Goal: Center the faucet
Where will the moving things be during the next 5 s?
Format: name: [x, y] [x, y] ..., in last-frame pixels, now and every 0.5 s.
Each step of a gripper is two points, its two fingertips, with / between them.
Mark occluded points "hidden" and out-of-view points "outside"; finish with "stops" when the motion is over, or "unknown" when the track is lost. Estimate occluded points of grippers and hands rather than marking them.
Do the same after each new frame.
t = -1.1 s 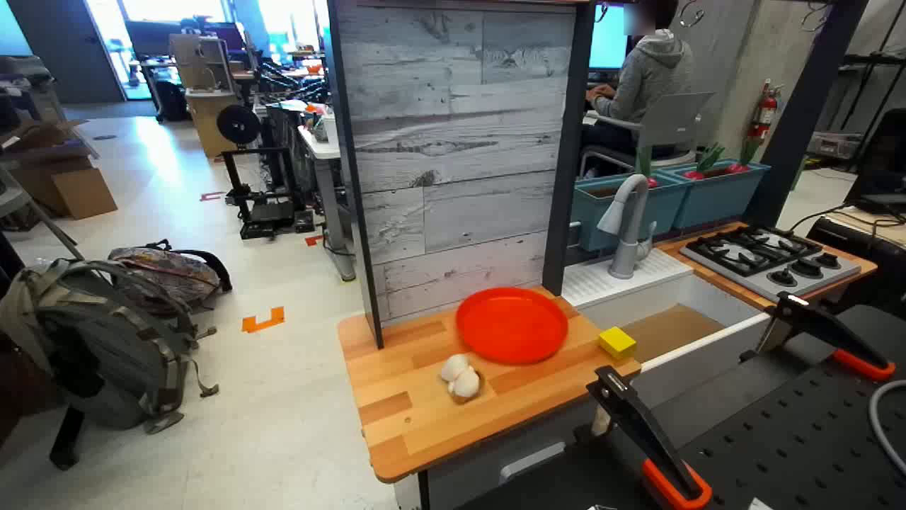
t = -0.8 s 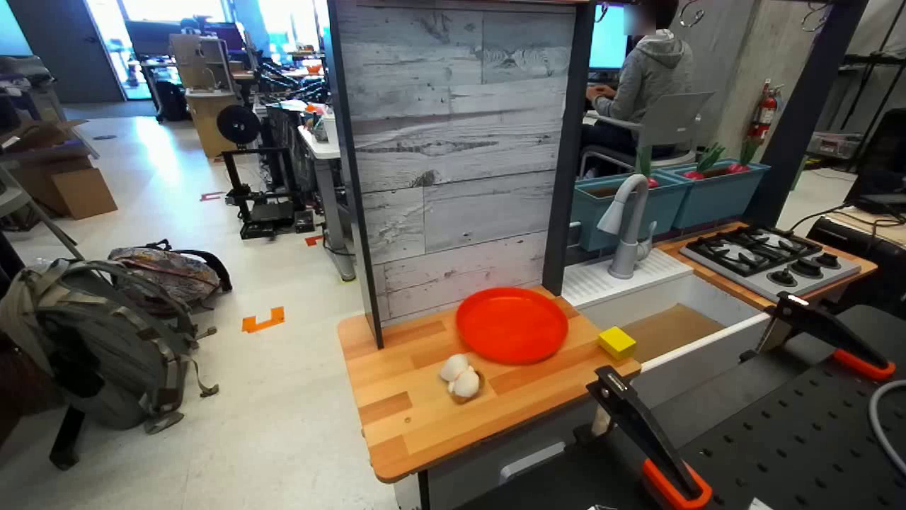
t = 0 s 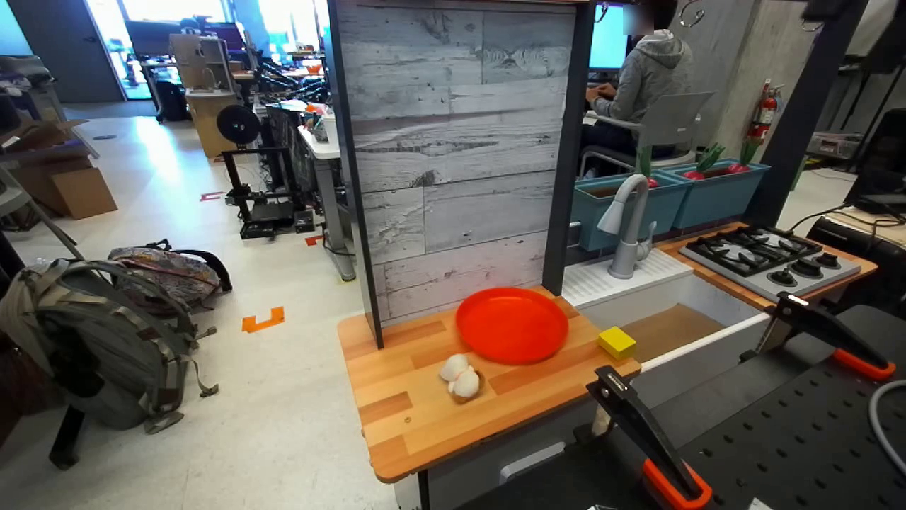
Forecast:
gray toy faucet: [624, 222] [624, 222] [624, 222] [624, 222] [624, 222] [625, 222] [628, 222] [636, 223] [645, 223] [650, 222] [652, 221]
gripper: [878, 71]/[828, 25] [721, 110]/[657, 83] [695, 155]/[637, 135] [679, 189]/[626, 170] [660, 208]/[610, 190] [641, 214]/[612, 204] [636, 212]/[623, 208] [648, 213]/[635, 210] [669, 213]/[656, 213] [679, 211]/[666, 212] [695, 209]/[671, 212]

